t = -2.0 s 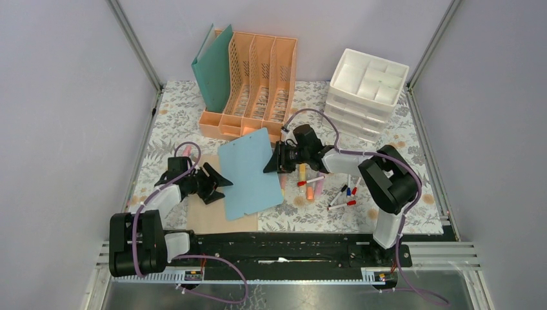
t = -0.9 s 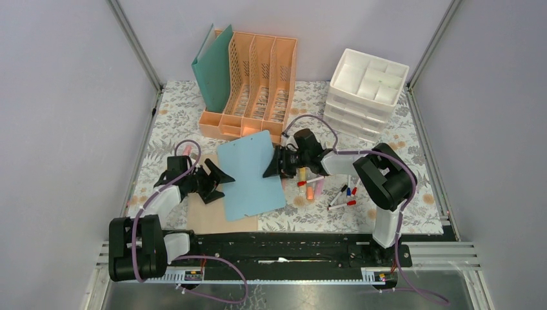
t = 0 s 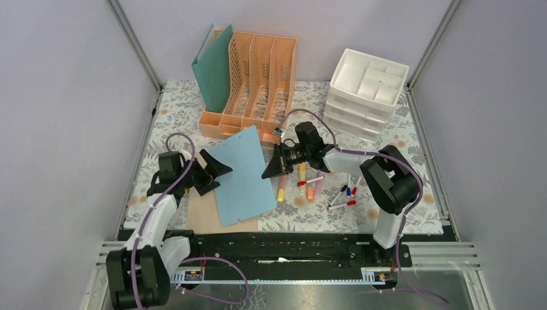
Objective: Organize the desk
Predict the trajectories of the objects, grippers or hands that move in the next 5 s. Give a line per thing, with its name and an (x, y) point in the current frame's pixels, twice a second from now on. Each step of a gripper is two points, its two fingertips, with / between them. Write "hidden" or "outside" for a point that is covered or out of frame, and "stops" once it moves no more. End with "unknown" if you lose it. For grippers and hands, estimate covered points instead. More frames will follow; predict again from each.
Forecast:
light blue clipboard: (242, 176) (244, 154) (248, 139) (247, 140) (235, 123) (203, 76) (204, 55) (221, 56) (230, 61) (233, 66) (234, 69)
robot's left gripper: (220, 183)/(231, 169) (205, 158)/(217, 146) (206, 138)/(215, 129) (228, 137)/(229, 134) (224, 120)/(224, 120) (195, 76)/(195, 76) (201, 55)/(201, 55) (220, 55)/(220, 55) (228, 59)/(228, 59) (231, 63)/(233, 63) (224, 65)/(243, 66)
robot's right gripper: (262, 176)/(262, 176) (268, 158)/(268, 158) (278, 145)/(278, 145) (280, 147)/(280, 147) (293, 141)/(289, 139) (318, 106)/(324, 93) (329, 139)/(339, 129) (335, 138)/(346, 130) stops

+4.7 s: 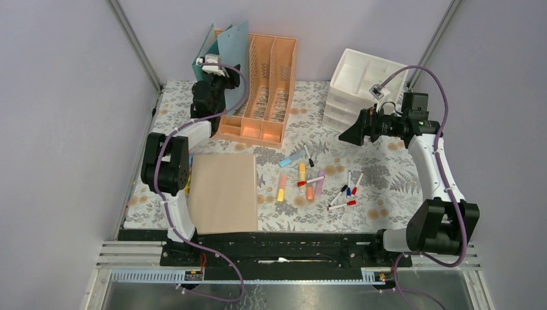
light blue clipboard: (234, 69) (233, 69) (235, 69) (235, 64) (235, 56) (239, 68) (238, 73) (232, 72) stops
robot's left gripper: (225, 63)/(239, 64) (218, 50)/(234, 48) (231, 59)/(232, 59) (228, 62)/(228, 62) (229, 49)/(229, 49) (232, 70)/(236, 71) (209, 72)/(232, 73) (181, 141)/(201, 130) (188, 183)/(204, 166) (183, 194)/(199, 176) (190, 196)/(205, 180)

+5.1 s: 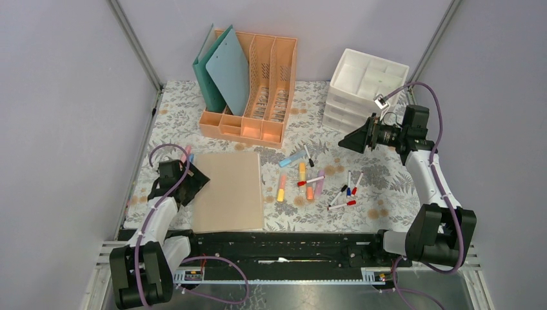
tan folder: (227, 192) (240, 189) (241, 189) (242, 189) (243, 189) stops
robot's left gripper: (195, 194)/(208, 179) (207, 194)/(220, 177) (208, 196)/(220, 178) (210, 196)/(222, 178) (210, 195)/(222, 178) (210, 195)/(222, 178) (210, 195)/(222, 177) (212, 195)/(224, 178) (214, 196)/(226, 179) (214, 196)/(227, 179) (219, 190)/(231, 175)
robot's right gripper: (339, 142)/(345, 137) (313, 162)/(316, 153) (278, 190)/(283, 182) (272, 198)/(278, 191) (271, 198)/(277, 191) (263, 183)/(272, 171) (256, 165)/(270, 153) (264, 177)/(275, 173) stops

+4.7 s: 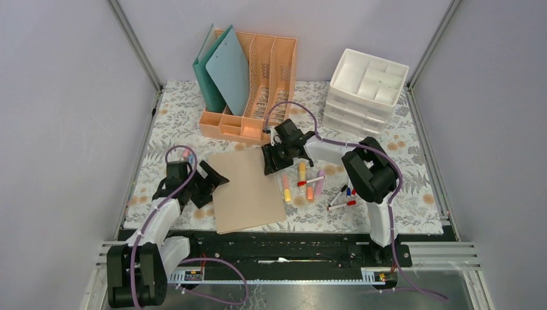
tan folder: (247, 189) (245, 184) (241, 176) (235, 156) (237, 120) (253, 105) (260, 103) (265, 117) (269, 124) (260, 118) (237, 95)
robot's left gripper: (216, 196)/(229, 180) (228, 179)/(235, 167) (227, 173)/(228, 171) (219, 154)/(221, 153) (219, 117)/(220, 118) (236, 110)/(236, 110) (241, 107)/(242, 107) (235, 97)/(240, 104) (242, 108)/(242, 109) (236, 110)/(236, 110) (214, 95)/(214, 95)
robot's right gripper: (265, 174)/(275, 170) (263, 176)/(272, 173) (259, 181)/(271, 175) (274, 161)/(278, 150) (297, 138)/(301, 124) (294, 115)/(293, 112) (290, 119)/(290, 119) (295, 132)/(295, 132) (298, 135)/(298, 135) (310, 127)/(309, 123) (327, 122)/(340, 113)

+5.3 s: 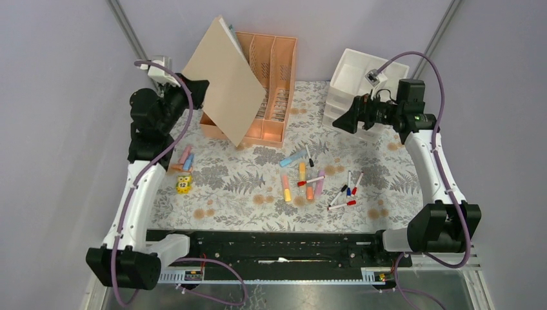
tan folder: (225, 81) (235, 76) (246, 70) (255, 66) (256, 70) (257, 74) stops
robot's left gripper: (208, 80)/(208, 80) (224, 62)/(224, 62) (238, 56)/(238, 56) (249, 60)/(249, 60) (249, 60)/(252, 61) (236, 59)/(257, 61) (209, 70)/(237, 71) (211, 107)/(233, 105) (236, 128)/(249, 123) (243, 130)/(253, 124) (251, 129)/(259, 121)
robot's right gripper: (333, 123)/(346, 116) (336, 122)/(349, 116) (339, 122)/(352, 117) (340, 121)/(354, 117) (342, 121)/(355, 117) (342, 121)/(355, 116) (351, 117)/(366, 114) (361, 100)/(379, 92) (353, 112)/(370, 97) (354, 105)/(366, 92) (357, 104)/(362, 97)

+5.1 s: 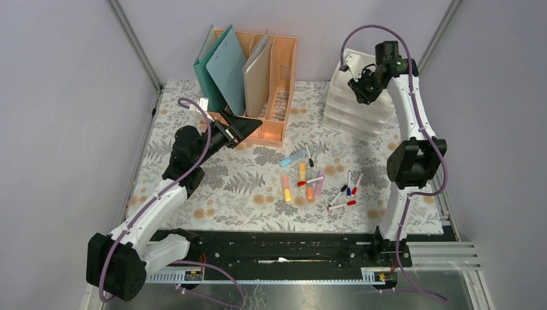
white drawer organizer: (365, 94) (366, 97) (357, 103) (354, 105) (352, 105) (352, 106) (353, 106) (358, 105) (363, 104) stops
robot's left gripper: (254, 128)/(262, 121) (276, 133)/(282, 125) (303, 131)/(312, 123) (323, 121)/(330, 113) (330, 111)/(334, 104) (335, 106)/(339, 98) (337, 105)/(338, 102) (328, 112)/(329, 111) (322, 114)/(324, 109) (314, 124)/(322, 119) (267, 130)/(288, 133)
robot's right gripper: (358, 102)/(361, 98) (357, 101)/(357, 101) (348, 98)/(348, 98) (342, 98)/(342, 98) (341, 99)/(341, 99) (341, 99)/(341, 99) (344, 99)/(344, 99) (350, 100)/(350, 100) (351, 102)/(351, 102) (346, 106)/(358, 96) (346, 107)/(363, 90)

